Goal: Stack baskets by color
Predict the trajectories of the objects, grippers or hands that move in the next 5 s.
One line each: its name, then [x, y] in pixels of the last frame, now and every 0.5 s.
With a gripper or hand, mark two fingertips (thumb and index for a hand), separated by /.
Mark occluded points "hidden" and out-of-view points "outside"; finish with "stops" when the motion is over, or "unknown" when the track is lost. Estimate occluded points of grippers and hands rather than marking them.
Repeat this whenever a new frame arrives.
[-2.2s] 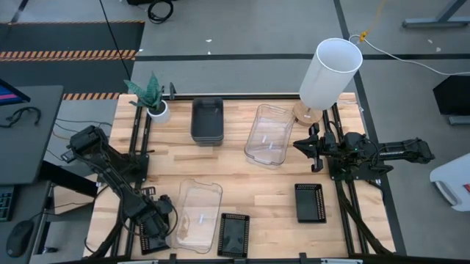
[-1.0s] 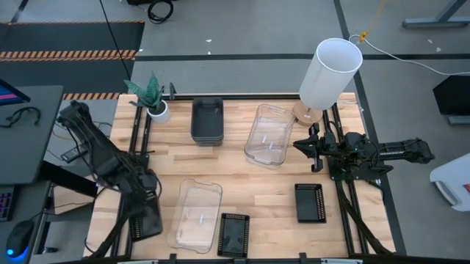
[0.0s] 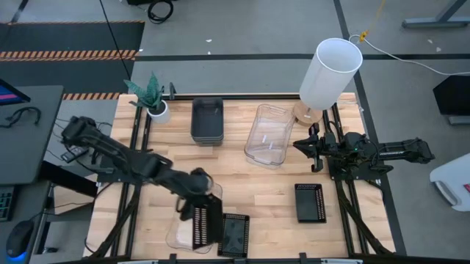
black perforated basket: [208, 221] [233, 238] [234, 236] [231, 238] [231, 237] [231, 234] [232, 232] [236, 215] [242, 194] [243, 186] [243, 186]
black perforated basket: [234, 235] [234, 235] [234, 235] [233, 236] [233, 235] [232, 233] [232, 231] [236, 215] [242, 194] [243, 186] [243, 186]
robot's left gripper: [211, 204]/[211, 204] [234, 217]/[234, 217] [237, 210]/[237, 211] [234, 218]/[234, 218] [234, 219]/[233, 220] [236, 213]/[234, 221] [239, 205]/[235, 216] [248, 176]/[246, 184] [246, 162]/[245, 169] [229, 173]/[227, 179] [210, 168]/[210, 174]

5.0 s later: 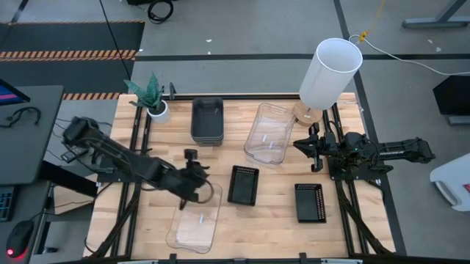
robot's left gripper: [210, 168]/[210, 174] [194, 158]/[195, 164] [183, 153]/[184, 159] [179, 153]/[180, 159] [181, 160]/[180, 166] stops
robot's right gripper: [293, 144]/[293, 142] [293, 144]/[293, 142] [299, 139]/[298, 137] [284, 151]/[284, 149] [279, 164]/[279, 164] [279, 168]/[279, 168] [297, 179]/[297, 178] [302, 185]/[304, 176] [305, 191]/[306, 184] [310, 190]/[311, 184] [303, 183]/[303, 178]

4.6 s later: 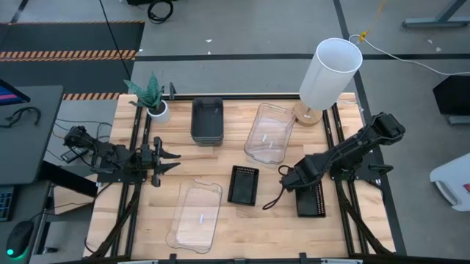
black perforated basket: [243, 186] [243, 186] [243, 186] [243, 186] [242, 186] [244, 190] [248, 195] [250, 199] stops
black perforated basket: [243, 186] [243, 186] [243, 186] [243, 186] [242, 186] [244, 190] [248, 195] [250, 199] stops
black perforated basket: [310, 198] [306, 201] [295, 201] [275, 195] [254, 190] [247, 191] [249, 196] stops
clear plastic bin: [195, 216] [195, 216] [195, 216] [195, 216] [195, 216] [195, 216] [195, 216] [195, 216] [195, 216] [195, 216] [200, 207]
robot's right gripper: [309, 187]/[310, 181] [300, 186]/[301, 180] [293, 189]/[293, 189] [264, 177]/[264, 177] [242, 171]/[242, 171] [240, 167]/[240, 167] [244, 182]/[244, 181] [246, 184]/[246, 179] [209, 181]/[210, 175] [196, 185]/[197, 173] [205, 185]/[207, 176]

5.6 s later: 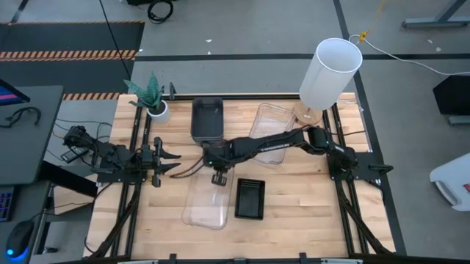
clear plastic bin: [209, 194] [219, 166] [246, 140] [262, 132] [273, 134] [273, 145] [276, 153] stops
clear plastic bin: [269, 133] [269, 133] [269, 133] [269, 133] [270, 136] [272, 143] [276, 153] stops
robot's right gripper: [217, 168]/[217, 167] [227, 141]/[227, 141] [263, 112]/[263, 112] [287, 93]/[287, 93] [289, 100]/[289, 99] [279, 117]/[279, 117] [284, 127]/[284, 126] [283, 129]/[284, 126] [276, 126]/[279, 118] [270, 136]/[272, 128] [278, 144]/[279, 136]

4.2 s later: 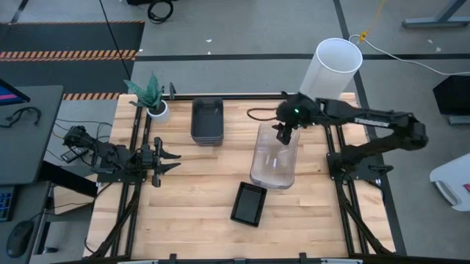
robot's left gripper: [181, 158]/[181, 164] [181, 158]/[181, 164] [181, 158]/[181, 164] [181, 158]/[181, 164] [181, 158]/[181, 164] [181, 158]/[181, 164] [181, 158]/[181, 164] [181, 158]/[181, 164] [180, 169]/[178, 176] stops
robot's right gripper: [272, 127]/[275, 120] [271, 139]/[273, 131] [281, 145]/[282, 137] [287, 148]/[287, 141] [295, 151]/[294, 146] [293, 144]/[293, 140] stops

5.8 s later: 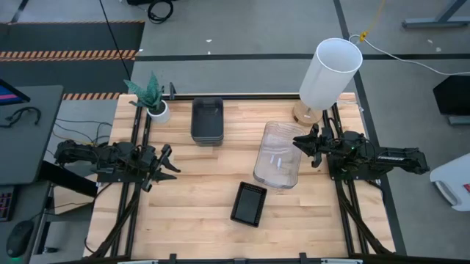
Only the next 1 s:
human hand: outside [2, 247]/[9, 232] [3, 241]/[18, 224]

